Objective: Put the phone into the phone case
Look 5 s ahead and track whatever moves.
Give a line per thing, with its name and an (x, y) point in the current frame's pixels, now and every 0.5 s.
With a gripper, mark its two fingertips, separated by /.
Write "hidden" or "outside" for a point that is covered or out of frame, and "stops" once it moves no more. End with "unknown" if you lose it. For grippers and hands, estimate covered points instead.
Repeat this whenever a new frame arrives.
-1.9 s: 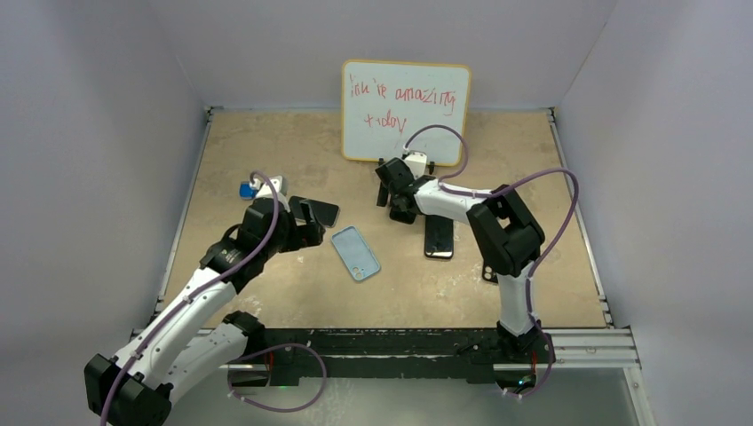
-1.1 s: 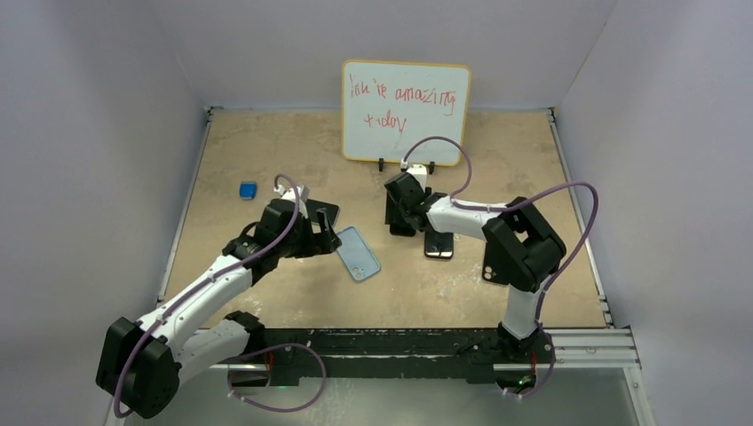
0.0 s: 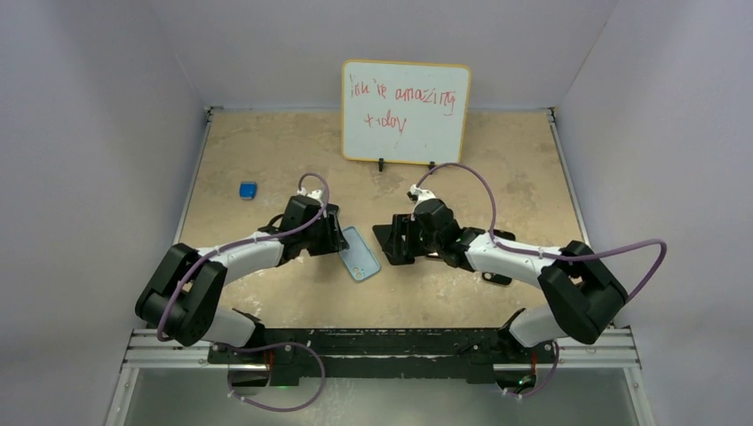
black phone with glossy screen: (393, 244) (388, 250) (377, 252) (369, 252) (361, 252) (355, 252) (346, 259) (344, 261) (347, 261) stops
robot's left gripper: (335, 247)/(347, 245) (341, 251)/(352, 250) (344, 252)/(348, 251) (343, 253)/(346, 253) (342, 254)/(345, 254) (340, 256)/(345, 255) (327, 250)/(344, 247) (320, 254)/(340, 249) (331, 250)/(346, 248) (336, 250)/(348, 249) (332, 260)/(346, 257)
robot's right gripper: (385, 247)/(405, 245) (379, 254)/(400, 252) (371, 257)/(390, 253) (368, 253)/(384, 250) (360, 251)/(372, 250) (354, 249)/(363, 247) (351, 255)/(357, 253) (351, 258)/(356, 257) (357, 260)/(360, 259) (360, 260)/(361, 260) (350, 258)/(368, 255)

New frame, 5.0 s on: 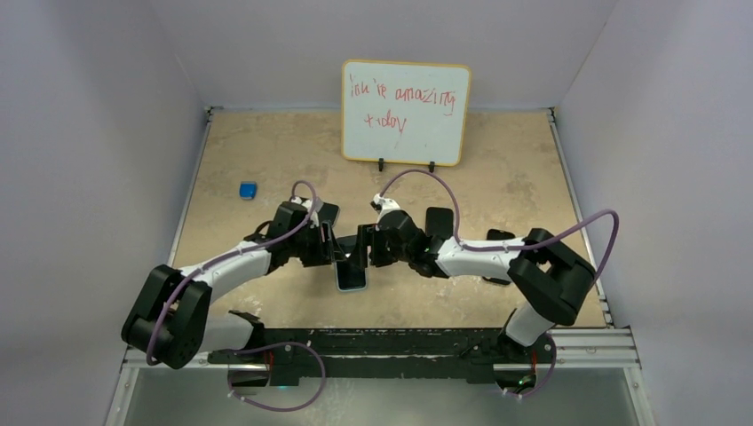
black phone with glossy screen: (349, 264) (351, 264) (351, 264) (347, 262) (347, 262) (346, 262) (346, 262) (345, 265) (346, 263) (360, 239) (358, 242)
light blue phone case: (349, 264) (351, 264) (351, 265) (348, 264) (348, 264) (348, 264) (347, 264) (346, 266) (346, 264) (360, 239) (358, 242)
robot's left gripper: (332, 260)/(345, 257) (334, 262)/(342, 259) (337, 264)/(343, 261) (335, 265)/(341, 262) (334, 265)/(341, 262) (332, 266)/(339, 262) (332, 265)/(338, 262) (331, 265)/(337, 263) (324, 258)/(337, 253) (332, 225)/(345, 226) (345, 225)/(347, 226)
robot's right gripper: (350, 258)/(368, 255) (340, 260)/(364, 258) (343, 258)/(362, 260) (341, 257)/(358, 257) (341, 256)/(357, 257) (340, 256)/(355, 256) (340, 255)/(354, 256) (343, 260)/(349, 261) (347, 260)/(348, 260) (368, 237)/(369, 237) (366, 241)/(366, 241)

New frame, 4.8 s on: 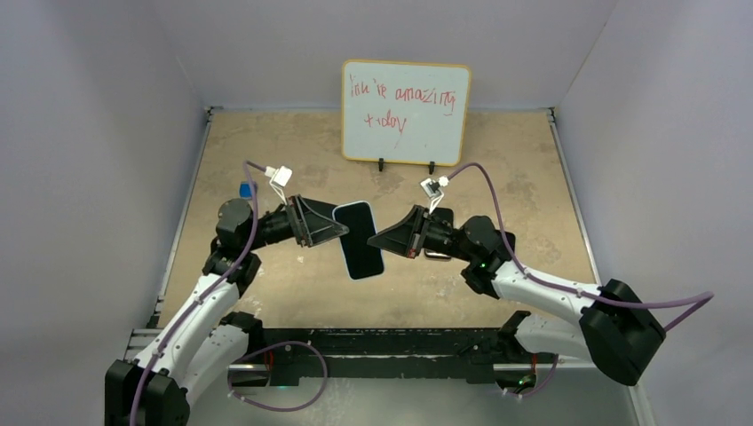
black phone with glossy screen: (359, 240) (356, 247) (356, 242) (356, 239) (355, 242) (354, 249) (355, 254) (355, 256) (362, 252) (380, 234) (380, 227)
light blue phone case: (359, 240) (356, 247) (356, 242) (356, 239) (355, 242) (354, 249) (355, 254) (355, 256) (362, 252) (381, 234) (382, 228)
robot's left gripper: (343, 225)/(348, 227) (347, 229)/(347, 229) (347, 224)/(347, 225) (347, 220)/(348, 221) (347, 222)/(348, 222) (349, 233)/(349, 234) (349, 236)/(349, 238) (349, 237)/(349, 239) (342, 230)/(351, 239) (324, 225)/(343, 235) (319, 226)/(340, 236)
robot's right gripper: (368, 239)/(368, 239) (363, 245)/(364, 244) (363, 255)/(368, 251) (363, 260)/(365, 259) (363, 260)/(365, 259) (363, 241)/(374, 231) (357, 240)/(364, 231) (358, 234)/(358, 234) (365, 231)/(366, 230) (386, 217)/(387, 217) (384, 208)/(386, 209)

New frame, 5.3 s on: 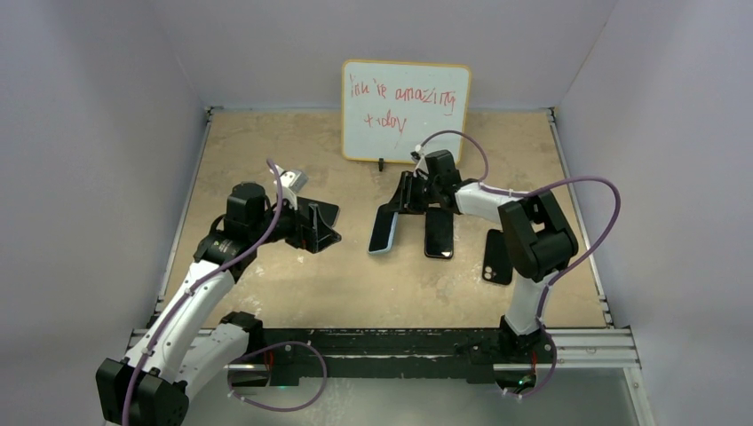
black phone case: (499, 257) (499, 257) (499, 257) (499, 257) (499, 257) (491, 257) (468, 246) (430, 241) (362, 268) (345, 275) (345, 275)
robot's left gripper: (318, 225)/(340, 236) (317, 225)/(339, 235) (317, 225)/(339, 235) (317, 225)/(339, 235) (317, 225)/(339, 235) (316, 225)/(339, 235) (310, 222)/(334, 232) (274, 214)/(307, 218) (244, 215)/(281, 212) (240, 217)/(277, 212) (236, 217)/(274, 212)
robot's right gripper: (387, 209)/(395, 210) (392, 209)/(404, 211) (407, 195)/(423, 200) (468, 205)/(484, 215) (485, 233)/(495, 240) (489, 232)/(490, 233) (485, 227)/(485, 227) (421, 215)/(422, 215) (339, 245)/(339, 245) (317, 254)/(325, 252) (304, 226)/(331, 210)

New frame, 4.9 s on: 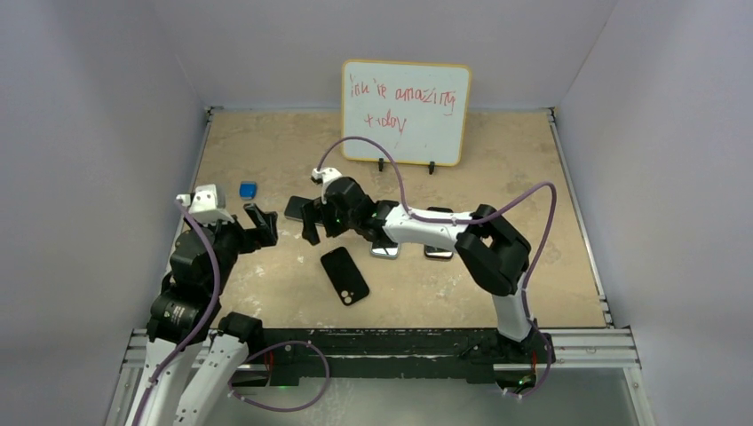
black phone with dark screen: (313, 211) (313, 211) (313, 211) (312, 211) (313, 214) (321, 221) (321, 224) (319, 227) (318, 232) (318, 231) (318, 223)
robot's left gripper: (236, 217)/(275, 212) (233, 218)/(272, 212) (233, 218)/(272, 212) (234, 218)/(272, 212) (237, 218)/(274, 212) (266, 229)/(296, 219) (278, 233)/(305, 218) (270, 228)/(285, 208) (287, 240)/(297, 221) (295, 234)/(298, 228) (295, 222)/(296, 220)
robot's right gripper: (305, 233)/(332, 219) (297, 203)/(316, 180) (299, 218)/(315, 194) (301, 221)/(315, 197) (312, 221)/(322, 203) (321, 232)/(332, 212) (320, 233)/(332, 215) (320, 236)/(331, 219) (319, 239)/(329, 222) (319, 241)/(328, 224) (318, 225)/(336, 209)

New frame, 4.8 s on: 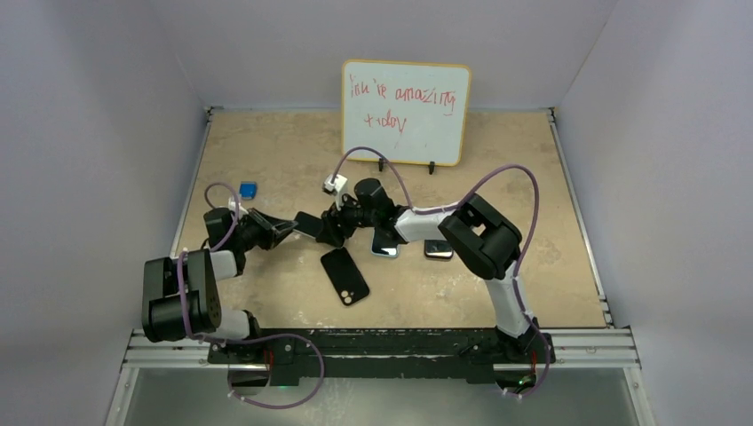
black phone with dark screen: (319, 228) (318, 211) (307, 190) (306, 186) (316, 188) (355, 209) (365, 237) (363, 254) (354, 265) stops
robot's left gripper: (295, 224)/(295, 223) (291, 209)/(291, 208) (280, 193)/(280, 191) (278, 191)/(278, 190) (285, 216)/(286, 198) (285, 237)/(294, 225) (302, 252)/(313, 243) (314, 262)/(323, 255) (322, 261)/(327, 258) (328, 254)/(329, 253) (331, 253)/(332, 252)
robot's right gripper: (318, 237)/(329, 220) (324, 205)/(344, 204) (332, 193)/(342, 201) (328, 192)/(329, 194) (338, 187)/(338, 187) (374, 188)/(375, 188) (384, 224)/(384, 223) (373, 241)/(374, 241) (363, 245)/(363, 245) (360, 247)/(361, 247) (356, 245)/(357, 244)

